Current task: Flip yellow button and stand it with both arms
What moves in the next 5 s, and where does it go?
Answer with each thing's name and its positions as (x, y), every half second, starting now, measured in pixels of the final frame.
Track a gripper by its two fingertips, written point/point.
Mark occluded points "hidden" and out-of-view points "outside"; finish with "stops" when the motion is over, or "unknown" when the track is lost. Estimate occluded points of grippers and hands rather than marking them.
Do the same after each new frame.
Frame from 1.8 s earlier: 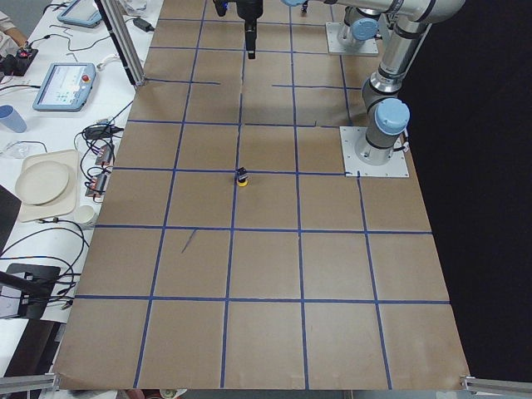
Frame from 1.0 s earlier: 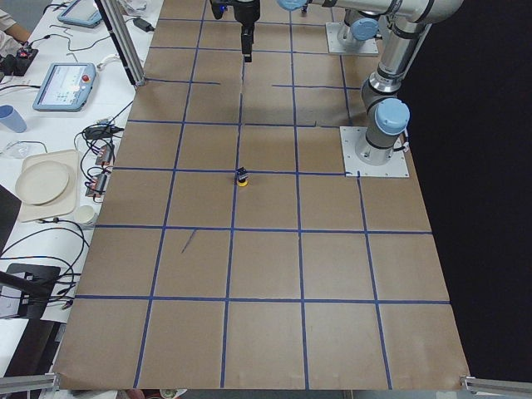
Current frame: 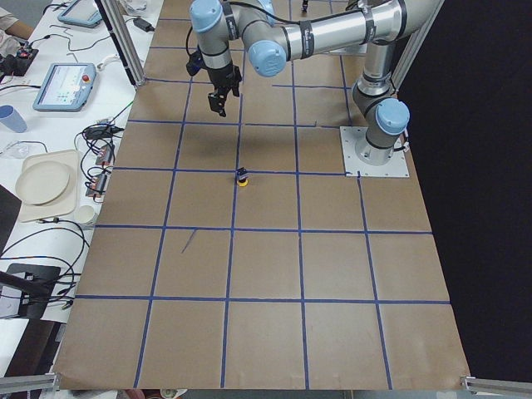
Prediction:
yellow push button with black body: (242, 177) (242, 177) (242, 177) (242, 177) (242, 177) (242, 177) (242, 175) (244, 165) hidden hidden hidden
robot's left gripper: (225, 123)/(238, 104) (225, 156)/(244, 142) (226, 169)/(247, 160) (234, 176)/(254, 166) (234, 178)/(253, 169) (234, 179)/(252, 171) (237, 177)/(246, 173) (239, 172)/(248, 167) (243, 141)/(251, 137) (250, 99)/(258, 93) (260, 46)/(266, 37)

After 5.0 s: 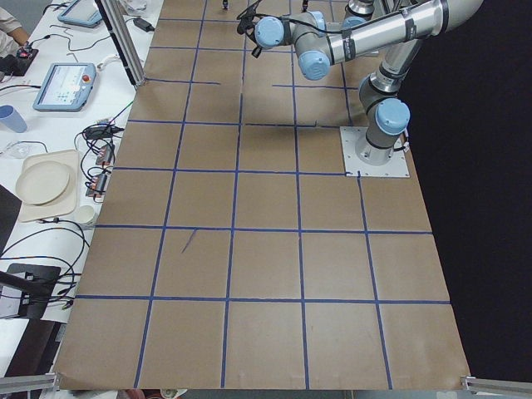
robot's left gripper: (260, 47)/(266, 39) (272, 9)/outside outside outside stops

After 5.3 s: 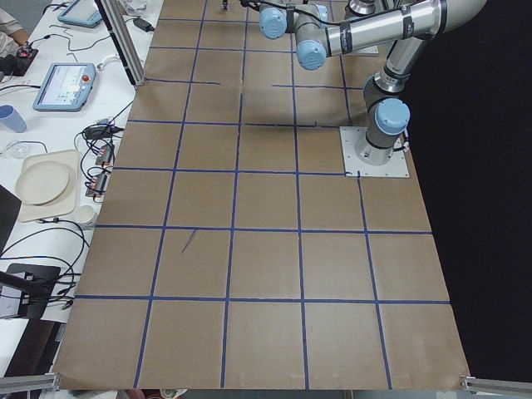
robot's left gripper: outside outside outside (256, 10)/outside (251, 53)/(250, 28) (252, 70)/(252, 50) (246, 63)/(248, 47) (248, 60)/(252, 44) (246, 66)/(248, 48) stops

